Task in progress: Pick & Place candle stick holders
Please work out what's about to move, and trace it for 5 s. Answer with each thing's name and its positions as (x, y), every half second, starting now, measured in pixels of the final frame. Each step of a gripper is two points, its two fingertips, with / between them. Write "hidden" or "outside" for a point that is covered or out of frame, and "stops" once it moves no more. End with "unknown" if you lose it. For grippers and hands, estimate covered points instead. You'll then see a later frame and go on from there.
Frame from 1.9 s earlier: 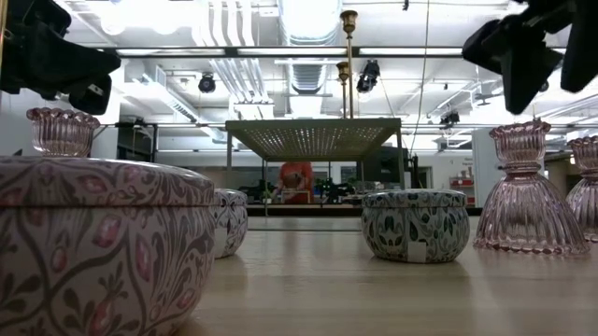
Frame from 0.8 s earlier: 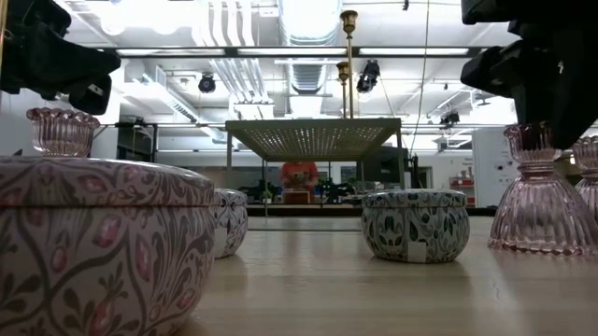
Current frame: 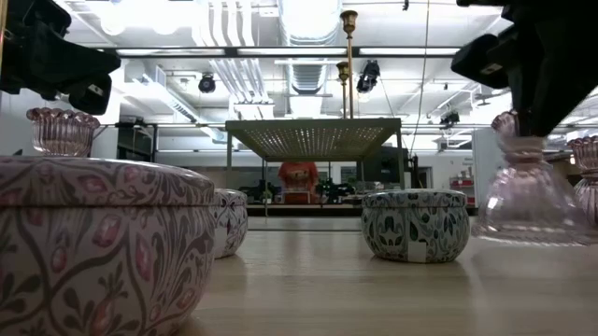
pink glass candlestick holder: (528, 179) (447, 171) (387, 178) (350, 185) (366, 189) (375, 189) (375, 189) (375, 189) (375, 189) (368, 189) (356, 189)
pink glass candlestick holder: (591, 189) (591, 189) (591, 189) (591, 189) (591, 189) (591, 189) (591, 189) (596, 190) (572, 180) (512, 179) (432, 187)
green floral round tin: (415, 226) (384, 227) (374, 230) stops
robot's right gripper: (533, 130)/(527, 132) (461, 128)/(457, 128) (408, 142)/(403, 142) (375, 147)/(370, 146) (395, 145)/(376, 141) (482, 99)/(456, 101) (583, 116)/(558, 117) outside outside/(595, 156) (501, 137)/(497, 137) (438, 151)/(435, 150)

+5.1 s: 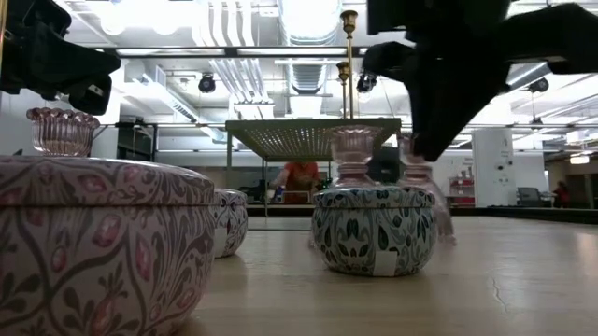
pink glass candlestick holder: (353, 189) (332, 189) (317, 189) (302, 189) stops
pink glass candlestick holder: (416, 189) (396, 189) (384, 189) (372, 189) stops
robot's right gripper: (430, 154)/(427, 153) (396, 153)/(392, 151) (386, 155)/(379, 153) (399, 127)/(389, 127) (461, 74)/(434, 85) (504, 17)/(498, 23) outside (545, 36)/(545, 36) (552, 60)/(552, 60) (551, 65)/(551, 65) (551, 65)/(551, 65)

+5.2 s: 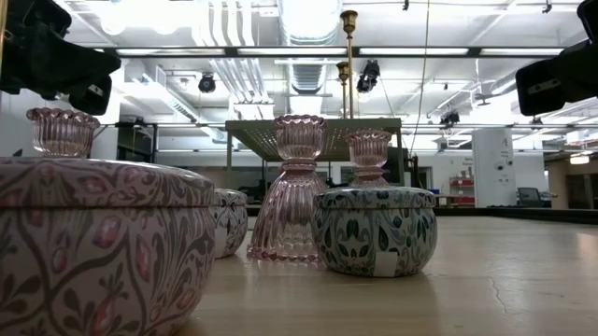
tall brass candlestick holder: (0, 93) (0, 93) (0, 93) (0, 93) (0, 93) (1, 93) (11, 93) (43, 81) (108, 53) (201, 36) (292, 31)
robot's left gripper: (116, 69)/(116, 69) (131, 47)/(131, 46) outside outside (50, 1)/outside (63, 14)/outside (86, 35)/outside outside outside outside outside

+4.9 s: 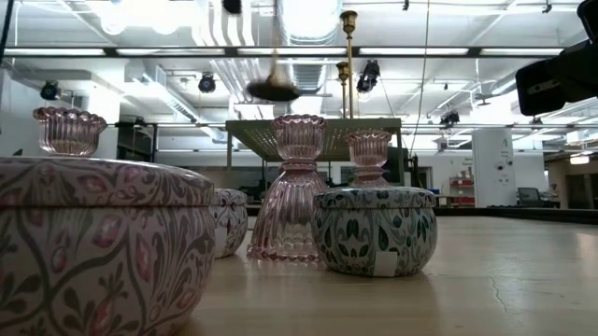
tall brass candlestick holder: (275, 22) (333, 31) (357, 41) (363, 52) (363, 53) (363, 53) (364, 53) (364, 53) (363, 53) (360, 56) (357, 58)
robot's left gripper: outside outside outside (368, 6)/(370, 3) (368, 8)/(371, 5) (368, 10)/(371, 6) (369, 23)/(374, 17) (364, 25)/(373, 13) (360, 29)/(368, 21) (363, 28)/(364, 26) (358, 34)/(360, 32)

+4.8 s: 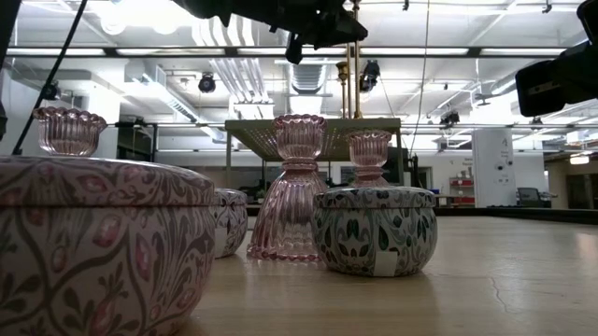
robot's left gripper: (359, 30)/(360, 29) (355, 40)/(361, 35) (344, 67)/(360, 55) (336, 55)/(352, 40) (323, 48)/(334, 27) outside (280, 31)/outside (291, 51)/(280, 13) (312, 91)/(307, 71) (313, 123)/(310, 114) (308, 131)/(303, 127)

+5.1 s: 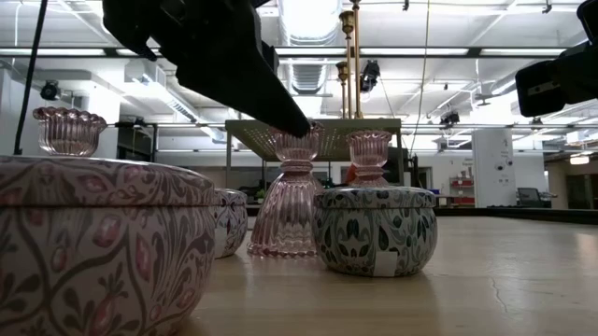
pink glass candlestick holder: (295, 189) (294, 178) (298, 159) (303, 120) (296, 78) (292, 35) (294, 72) (296, 105) (300, 119) (301, 124) (304, 125)
green floral round tin: (375, 231) (384, 232) (400, 234) (406, 234) stops
robot's left gripper: (307, 131)/(303, 129) (295, 145)/(294, 146) (297, 102)/(297, 102) (298, 49)/(298, 49) (293, 1)/outside outside (283, 43)/(283, 44) (289, 73)/(289, 73) (297, 95)/(297, 95) (301, 96)/(301, 97) (303, 96)/(304, 97)

